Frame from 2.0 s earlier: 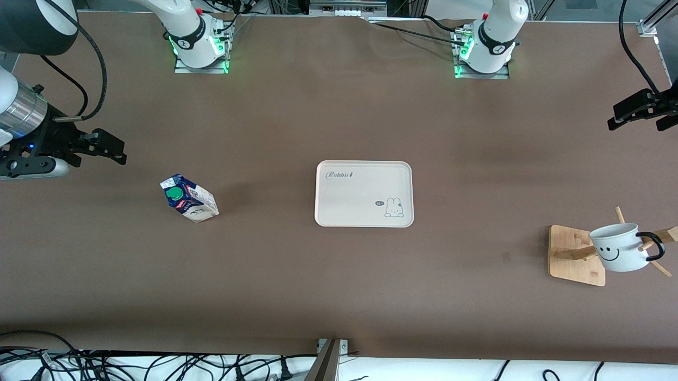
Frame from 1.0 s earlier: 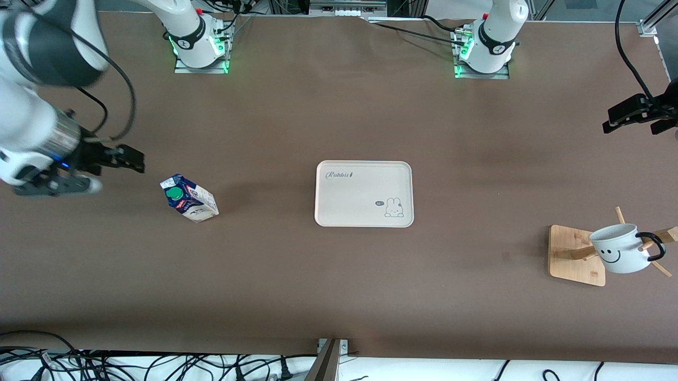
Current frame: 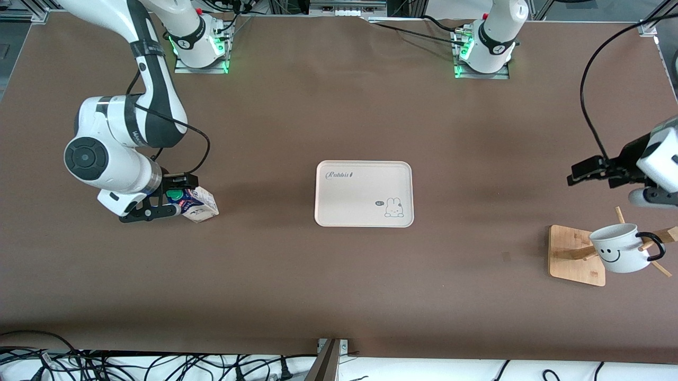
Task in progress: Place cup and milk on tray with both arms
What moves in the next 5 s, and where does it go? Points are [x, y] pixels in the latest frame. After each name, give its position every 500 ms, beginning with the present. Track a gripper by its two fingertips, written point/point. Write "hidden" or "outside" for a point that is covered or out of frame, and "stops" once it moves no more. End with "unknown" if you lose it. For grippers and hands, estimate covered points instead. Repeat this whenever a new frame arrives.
blue and white milk carton: [192, 200] [194, 200] [238, 195] [288, 189] [331, 184] stops
robot's left gripper: [569, 181]/[607, 184] [567, 214]/[605, 216] [567, 232]/[604, 232] [566, 213]/[597, 207] [589, 227]/[612, 216] [589, 235]/[611, 224] [593, 244]/[616, 233] [597, 255]/[620, 244] [602, 259]/[626, 248] [604, 260]/[628, 248] [611, 259]/[634, 247]
robot's right gripper: [158, 191]/[190, 186] [173, 191]/[189, 188] [223, 183]/[235, 182] [317, 167]/[329, 166] [324, 172]/[336, 172] [317, 175]/[342, 176] [272, 181]/[307, 186] [197, 171]/[236, 174] [124, 149]/[163, 149] [81, 125]/[121, 123] [77, 123]/[117, 120]

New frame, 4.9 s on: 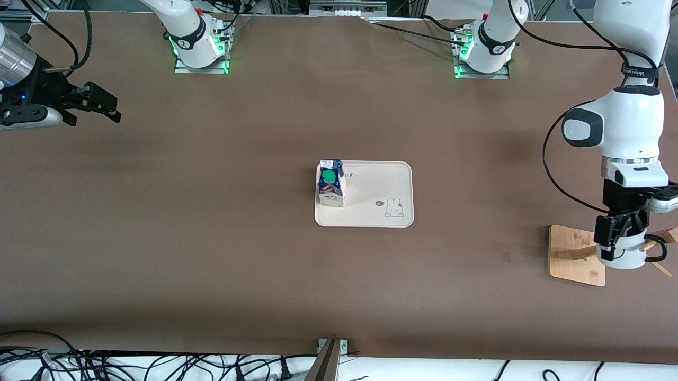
white smiley mug: [626, 249] [635, 260] [640, 261] [631, 265] [603, 262] [563, 249] [521, 227] [480, 197] hidden hidden hidden
robot's left gripper: [608, 259]/[631, 248] [618, 261]/[630, 254] [615, 259]/[618, 258] [605, 260]/[607, 259] [578, 258]/[581, 257] [541, 242]/[543, 241] [509, 216]/[511, 215] [468, 182]/[471, 182] [440, 161]/[443, 162] [404, 160]/[407, 161] [391, 162]/[393, 163]
robot's right gripper: [77, 122]/[117, 119] [71, 124]/[112, 121] [71, 136]/[113, 133] stops

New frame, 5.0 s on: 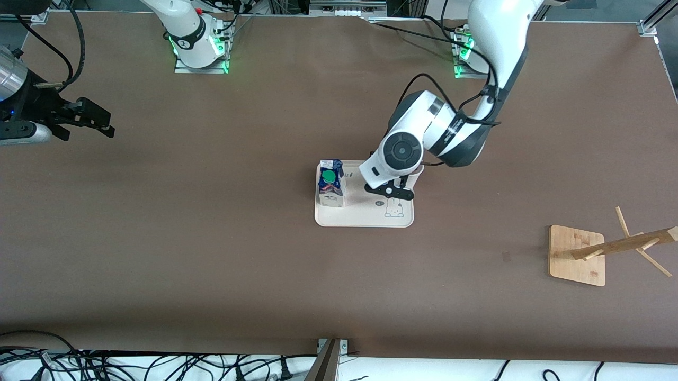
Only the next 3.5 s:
robot's left gripper: [391, 162]/[393, 163] [385, 167]/[388, 168] [379, 177]/[382, 177] [377, 177]/[385, 178] [371, 179]/[398, 183] [394, 189]/[426, 190] [451, 190]/[488, 188] [566, 192]/[603, 182]

